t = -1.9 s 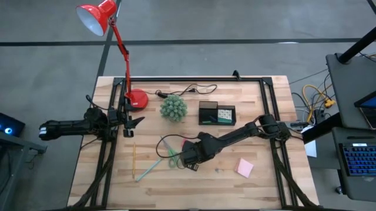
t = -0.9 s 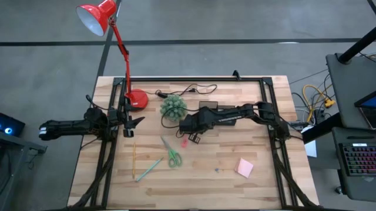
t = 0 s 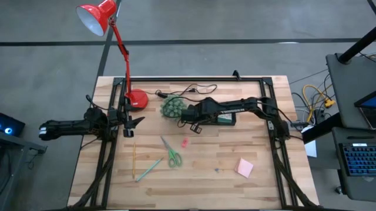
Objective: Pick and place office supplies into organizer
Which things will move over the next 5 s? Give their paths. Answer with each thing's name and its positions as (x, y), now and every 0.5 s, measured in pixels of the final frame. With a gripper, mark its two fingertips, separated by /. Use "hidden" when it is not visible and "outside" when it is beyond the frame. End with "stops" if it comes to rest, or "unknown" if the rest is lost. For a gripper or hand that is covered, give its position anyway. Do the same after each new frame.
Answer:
robot's right gripper: (201, 116)/(202, 114) (204, 118)/(205, 117) (203, 119)/(205, 116) (196, 134)/(197, 132) (204, 163)/(207, 159) (214, 170)/(220, 166) (214, 171)/(220, 167) (214, 171)/(220, 167) (216, 170)/(218, 168) (216, 170)/(217, 169) (213, 168)/(214, 167)

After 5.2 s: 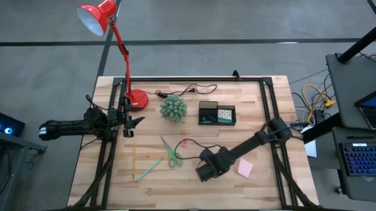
robot's right gripper: (211, 164)/(212, 163) (206, 153)/(207, 151) (203, 129)/(204, 128) (203, 117)/(205, 116) (203, 118)/(204, 117) (202, 118)/(205, 116) (190, 130)/(191, 126) (187, 143)/(185, 138) (184, 146)/(180, 141) (184, 144)/(179, 139) (186, 143)/(181, 138)

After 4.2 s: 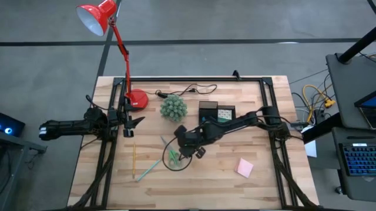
robot's right gripper: (185, 147)/(180, 142) (186, 143)/(181, 139) (186, 143)/(181, 139) (187, 144)/(181, 140) (188, 143)/(183, 140) (188, 143)/(185, 141) (187, 143)/(185, 142) (187, 144)/(186, 143) (187, 145)/(183, 141) (184, 144)/(184, 144) (189, 132)/(188, 132)

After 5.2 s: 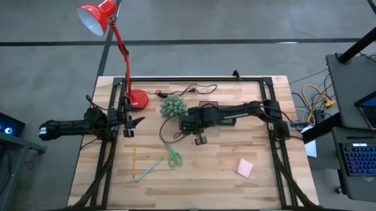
robot's right gripper: (194, 127)/(194, 127) (204, 119)/(204, 119) (206, 119)/(206, 117) (207, 119)/(207, 115) (207, 120)/(207, 113) (207, 121)/(209, 113) (211, 121)/(212, 113) (210, 120)/(211, 113) (211, 122)/(211, 115) (211, 121)/(212, 114) (216, 137)/(220, 130)

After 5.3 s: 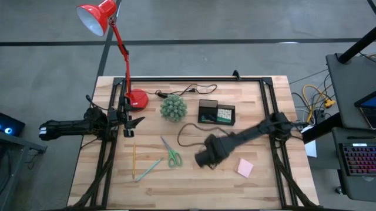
pink sticky note pad: (244, 168) (244, 168) (244, 168) (244, 168) (244, 168) (244, 167) (244, 165) (239, 161) (232, 151) (225, 135) (225, 118)
robot's right gripper: (220, 154)/(227, 147) (232, 169)/(240, 167) (234, 169)/(242, 167) (235, 170)/(243, 169) (236, 170)/(242, 169) (238, 169)/(240, 169) (239, 172)/(239, 172) (241, 166)/(241, 166) (232, 158)/(232, 158) (223, 140)/(223, 140) (225, 121)/(225, 121)

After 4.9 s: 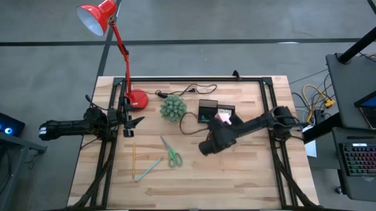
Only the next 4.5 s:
pink sticky note pad: (224, 120) (228, 114) (230, 114) (228, 112) (227, 112) (226, 114) stops
robot's right gripper: (224, 124)/(224, 124) (226, 117)/(226, 117) (227, 118)/(227, 118) (225, 116)/(225, 116) (226, 116)/(226, 116) (226, 117)/(227, 116) (224, 117)/(229, 115) (213, 120)/(219, 117) (203, 152)/(204, 149) (197, 194)/(196, 192)

